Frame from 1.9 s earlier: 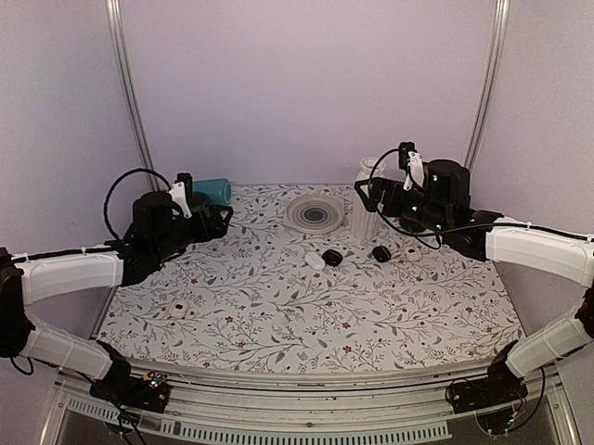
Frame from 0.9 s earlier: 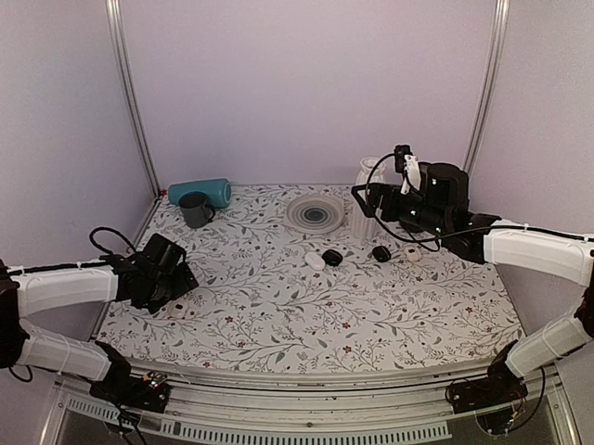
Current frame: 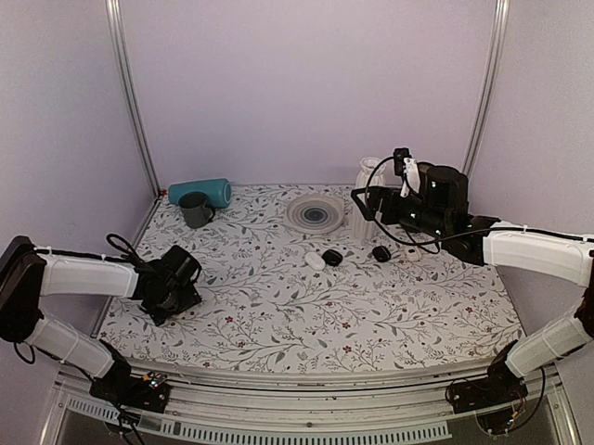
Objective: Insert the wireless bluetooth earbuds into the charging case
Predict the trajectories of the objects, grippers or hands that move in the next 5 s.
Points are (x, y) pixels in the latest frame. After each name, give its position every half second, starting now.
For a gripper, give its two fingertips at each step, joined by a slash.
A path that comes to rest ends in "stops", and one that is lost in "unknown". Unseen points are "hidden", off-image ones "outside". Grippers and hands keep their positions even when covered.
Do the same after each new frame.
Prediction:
robot's left gripper: (166, 314)/(192, 299) (168, 313)/(190, 301) (182, 307)/(201, 300) (221, 274)/(241, 273) (277, 283)/(293, 293) (286, 289)/(302, 303) (285, 280)/(305, 297) (252, 259)/(276, 264) (246, 253)/(269, 257) (241, 254)/(265, 257) (240, 257)/(262, 260)
robot's right gripper: (353, 193)/(382, 193) (353, 195)/(382, 195) (353, 196)/(381, 196) (353, 198)/(381, 198) (355, 215)/(383, 215) (351, 224)/(378, 223) (346, 236)/(372, 232) (319, 266)/(336, 260) (304, 295)/(318, 295) (292, 304)/(306, 305) (291, 303)/(307, 300)

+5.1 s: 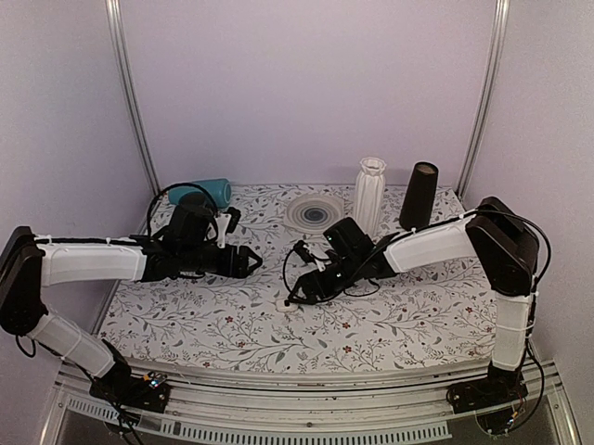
robot's left gripper: (239, 259)/(261, 262) (237, 257)/(259, 260) (235, 257)/(257, 259) (231, 259)/(251, 257) (193, 270)/(215, 261) (176, 285)/(195, 270) (186, 289)/(203, 275) (202, 288)/(216, 274) (215, 294)/(228, 278) (234, 293)/(246, 277) (247, 292)/(259, 275)
robot's right gripper: (290, 300)/(307, 293) (288, 309)/(303, 286) (288, 317)/(301, 291) (281, 318)/(291, 295) (280, 314)/(286, 301) (280, 314)/(286, 301) (278, 318)/(288, 298) (278, 319)/(288, 297) (273, 313)/(283, 290) (274, 315)/(281, 296) (278, 316)/(284, 301)

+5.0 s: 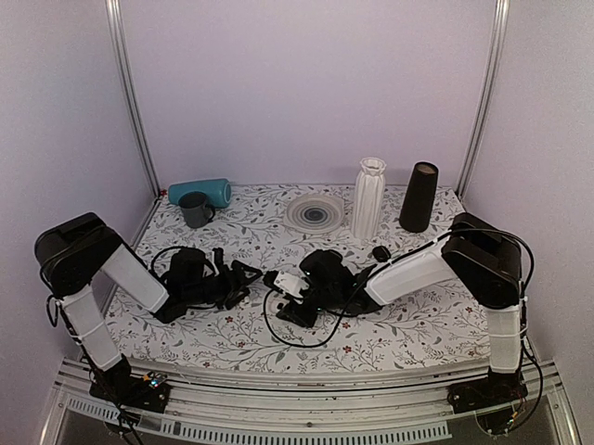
white earbud charging case: (283, 307) (293, 309) (293, 284) (292, 259) (293, 245) (293, 246) (293, 247) (286, 224) (282, 220) stops
robot's left gripper: (250, 291)/(261, 274) (265, 289)/(275, 271) (253, 273)/(265, 258) (264, 252)/(272, 246) (281, 250)/(285, 246) (287, 247)/(289, 243) (289, 244)/(290, 243) (281, 226)/(281, 227) (276, 218)/(275, 221) stops
robot's right gripper: (278, 316)/(285, 302) (291, 318)/(299, 304) (297, 308)/(307, 294) (288, 270)/(300, 256) (287, 254)/(299, 239) (285, 255)/(296, 240) (280, 261)/(300, 235) (288, 229)/(310, 206) (290, 225)/(306, 207) (296, 210)/(312, 198) (294, 216)/(307, 201)

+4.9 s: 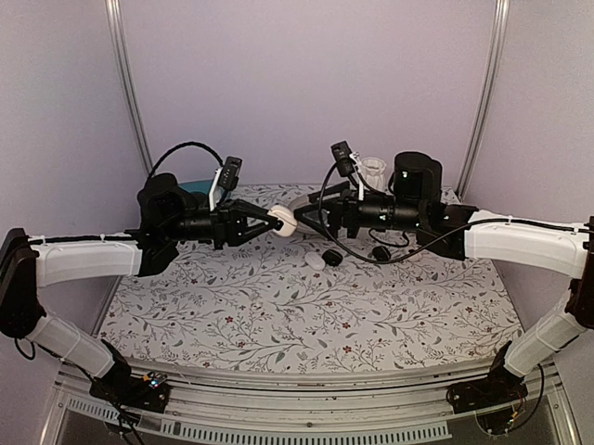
white earbud charging case: (282, 221) (282, 221) (282, 221) (284, 222) (285, 222) (284, 222) (283, 222) (283, 222) (282, 219) (281, 213) (282, 206)
robot's left gripper: (277, 218)/(276, 221) (278, 219)/(276, 222) (277, 219)/(276, 222) (277, 223)/(276, 226) (278, 223)/(277, 226) (278, 221)/(276, 225) (277, 222)/(276, 225) (277, 221)/(276, 225) (277, 221)/(275, 224) (278, 220)/(274, 232) (264, 216)/(264, 235)
robot's right gripper: (295, 215)/(309, 200) (287, 224)/(302, 210) (290, 221)/(305, 208) (297, 211)/(315, 200) (298, 212)/(312, 202) (297, 214)/(305, 208) (293, 214)/(296, 212) (292, 217)/(294, 216) (290, 218)/(291, 218) (290, 210)/(291, 210) (292, 201)/(294, 200)

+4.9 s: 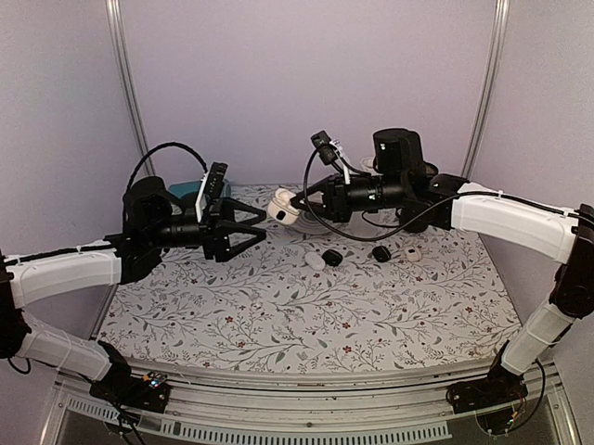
white earbud charging case: (284, 207) (271, 201) (261, 209) (259, 213) (258, 215) (259, 216) (253, 217) (225, 197) (211, 190) (205, 189) (203, 189)
robot's left gripper: (265, 216)/(265, 234) (252, 218)/(250, 233) (249, 218)/(247, 230) (250, 216)/(247, 227) (251, 218)/(249, 225) (252, 220)/(250, 225) (245, 220)/(246, 224) (216, 198)/(218, 200) (203, 195)/(206, 196) (198, 194)/(202, 195) (197, 194)/(200, 195)
robot's right gripper: (293, 202)/(294, 201) (279, 197)/(281, 195) (270, 204)/(271, 201) (266, 208)/(268, 205) (265, 210)/(266, 207) (262, 210)/(267, 201) (271, 212)/(281, 203) (272, 226)/(283, 219) (256, 279)/(265, 273) (247, 302)/(259, 292) (248, 310)/(259, 299)

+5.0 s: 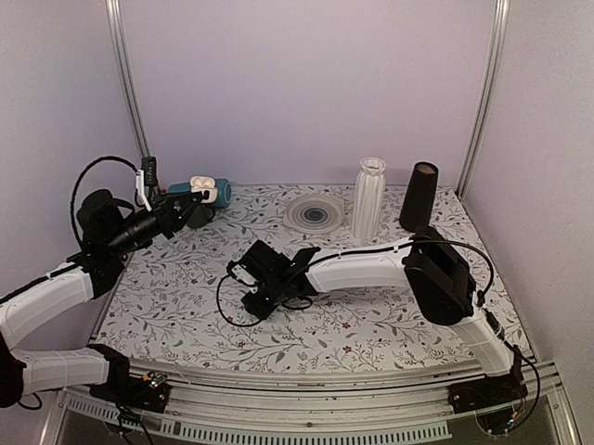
robot's right gripper: (248, 310)/(259, 299) (256, 306)/(263, 299) (287, 307)/(295, 300) (290, 289)/(305, 281) (295, 293)/(304, 289) (294, 302)/(304, 298) (292, 300)/(301, 295) (293, 311)/(303, 299) (293, 306)/(300, 291) (293, 306)/(298, 294) (294, 311)/(299, 299)

